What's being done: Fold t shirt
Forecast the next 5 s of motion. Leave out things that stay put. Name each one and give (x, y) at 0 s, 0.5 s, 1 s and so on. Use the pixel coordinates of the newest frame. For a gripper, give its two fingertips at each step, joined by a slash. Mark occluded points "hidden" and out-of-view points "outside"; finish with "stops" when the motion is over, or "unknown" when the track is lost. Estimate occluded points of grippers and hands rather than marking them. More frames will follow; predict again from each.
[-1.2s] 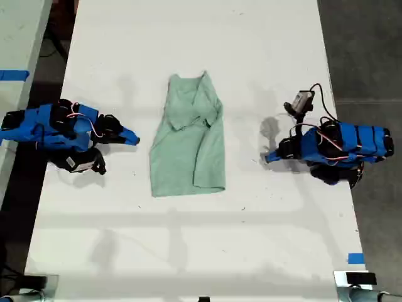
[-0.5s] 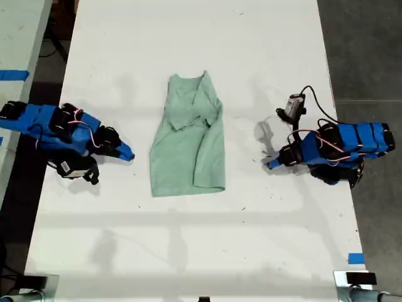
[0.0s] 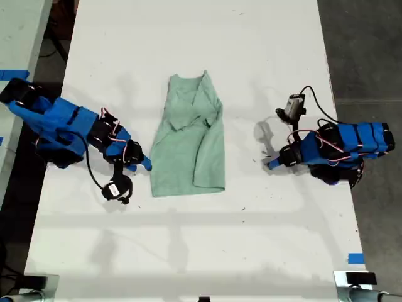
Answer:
robot's left gripper: (140, 171)/(148, 170) (150, 171)/(158, 170) (160, 171)/(160, 171) (170, 162)/(170, 162) (184, 156)/(184, 156) (198, 158)/(204, 159) (186, 146)/(192, 146) (140, 139)/(140, 139) (140, 150)/(140, 150) (137, 145)/(137, 145) (137, 145)/(137, 145)

